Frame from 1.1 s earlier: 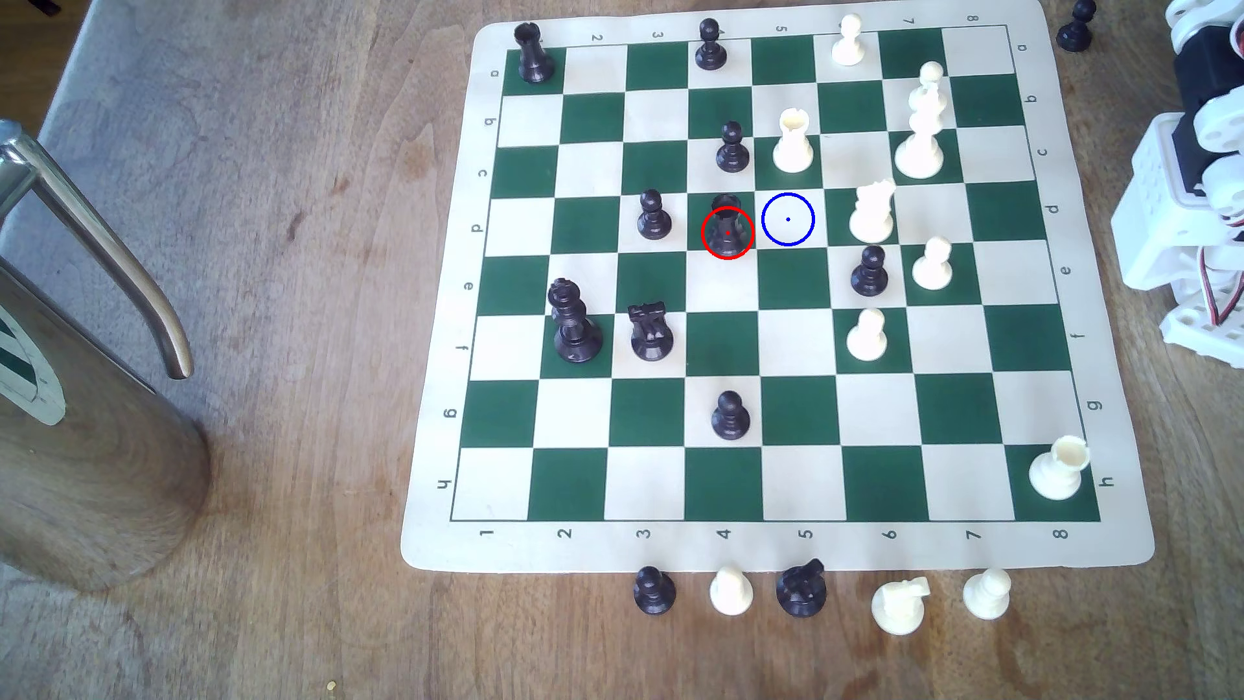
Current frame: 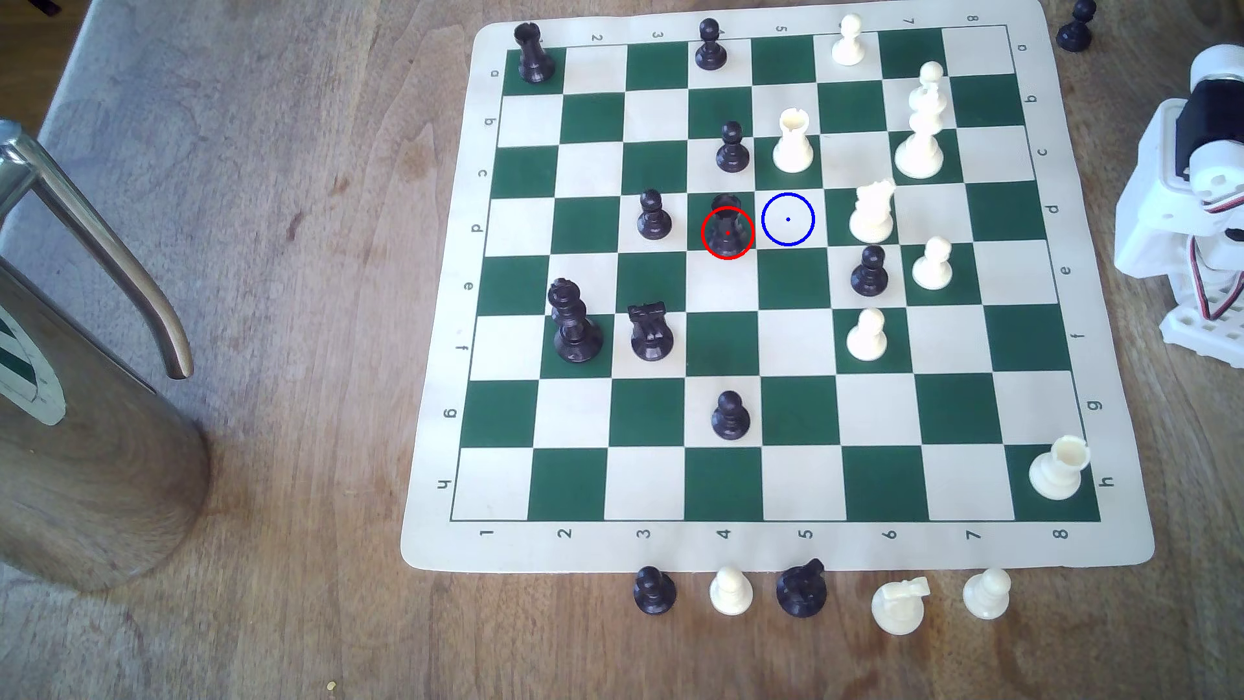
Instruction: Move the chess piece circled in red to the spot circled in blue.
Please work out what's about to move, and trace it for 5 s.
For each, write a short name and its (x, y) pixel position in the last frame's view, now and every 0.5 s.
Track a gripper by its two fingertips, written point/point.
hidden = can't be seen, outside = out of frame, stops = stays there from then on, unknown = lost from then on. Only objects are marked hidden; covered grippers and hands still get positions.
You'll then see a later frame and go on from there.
gripper: outside outside (867, 111)/(868, 104) (802, 180)/(812, 151) (757, 198)/(769, 168) (732, 208)/(745, 179) (721, 214)/(735, 186) (724, 220)/(738, 193) (718, 234)/(731, 205) (718, 238)/(722, 229) (723, 233)/(727, 223)

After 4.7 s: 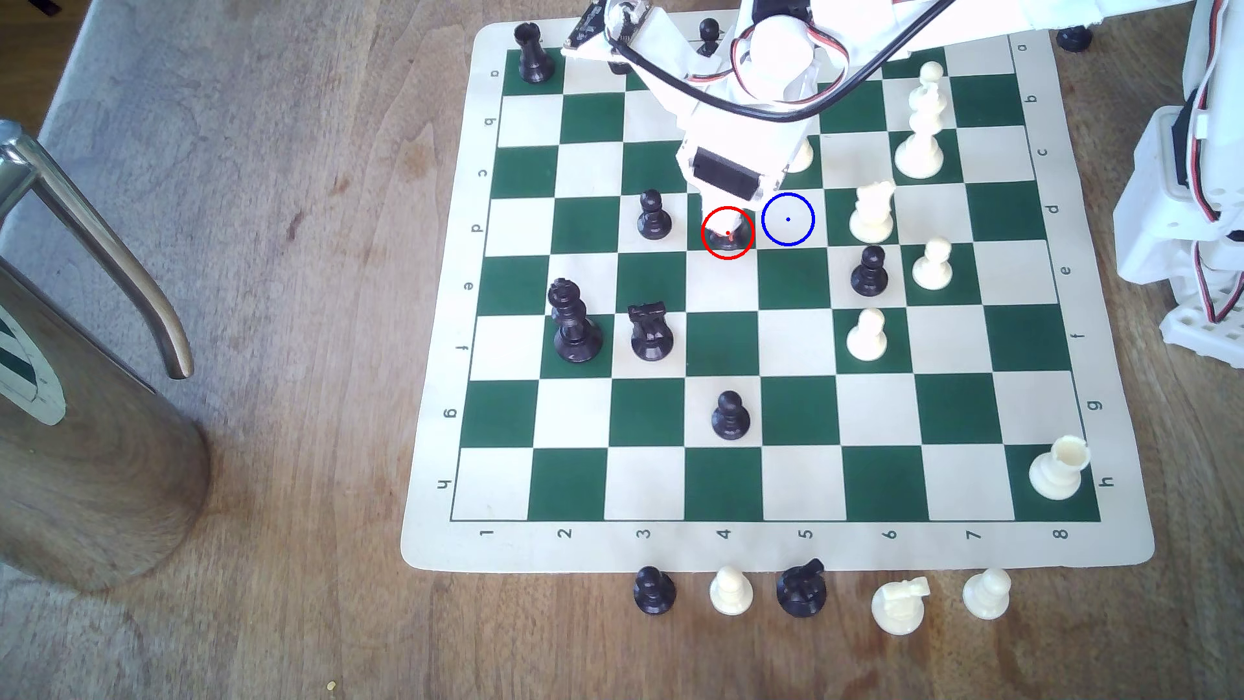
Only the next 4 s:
black rook: (729, 220) (756, 207) (784, 194) (789, 186) (787, 196) stops
gripper: (718, 238)/(722, 229) (719, 209)/(723, 199) (775, 196)/(779, 186) (773, 189)/(777, 180) (777, 213)/(781, 204) (781, 215)/(786, 203) (793, 217)/(808, 184) (821, 205)/(836, 168) (903, 203)/(914, 165)

